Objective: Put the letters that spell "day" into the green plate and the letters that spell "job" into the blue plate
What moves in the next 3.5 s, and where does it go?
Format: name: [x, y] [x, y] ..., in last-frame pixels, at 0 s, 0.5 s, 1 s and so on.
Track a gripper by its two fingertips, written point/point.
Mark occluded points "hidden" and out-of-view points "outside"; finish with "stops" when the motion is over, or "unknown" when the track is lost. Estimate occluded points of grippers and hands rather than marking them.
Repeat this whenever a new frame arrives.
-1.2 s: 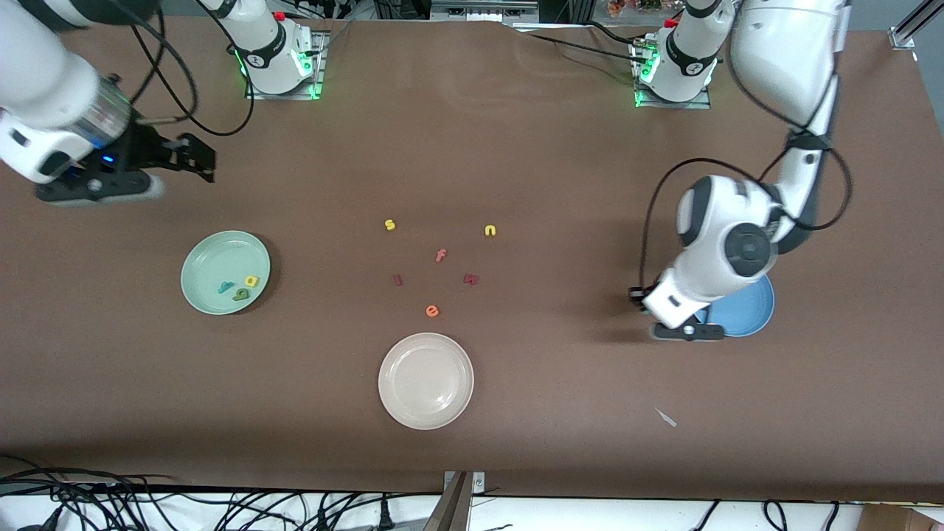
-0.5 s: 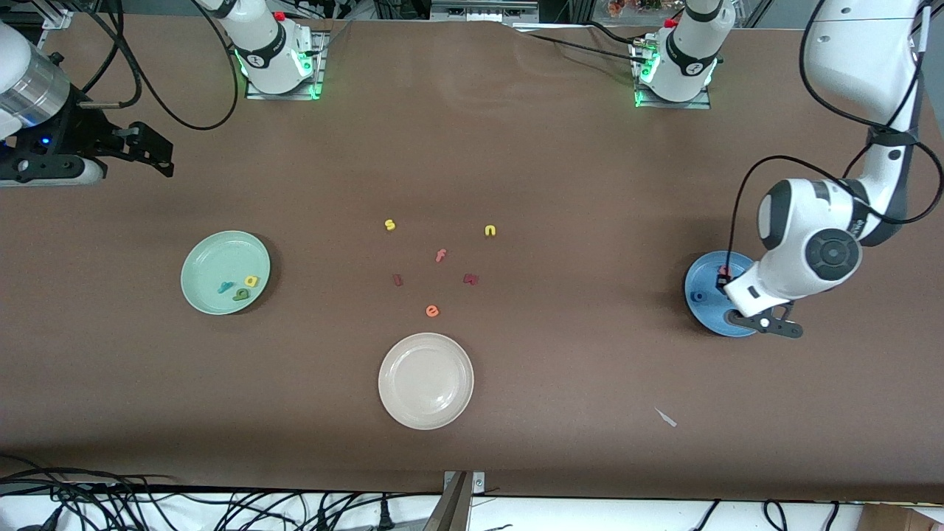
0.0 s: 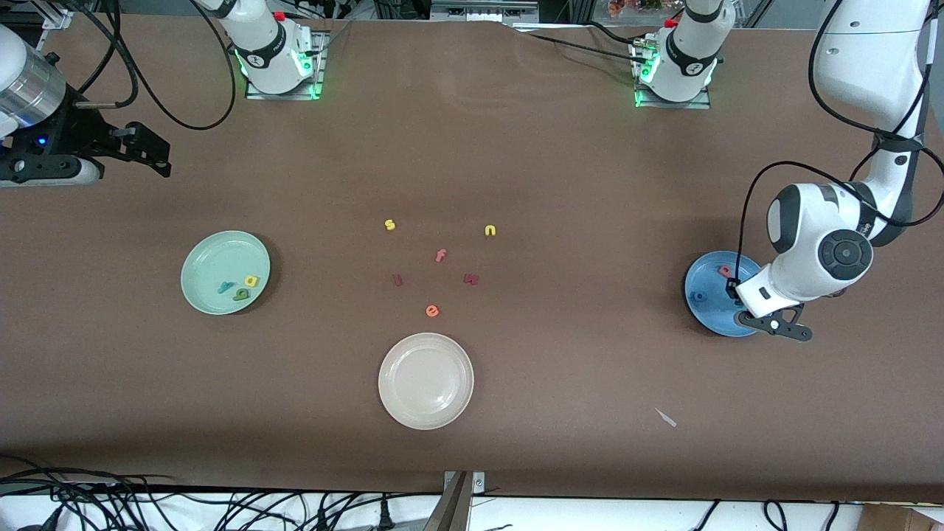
robot's left gripper: [738, 300]/[748, 303] [721, 287]/[760, 298] [745, 265]/[793, 276] [780, 169]/[841, 178] [786, 168]/[845, 175] [775, 153]/[832, 157] stops

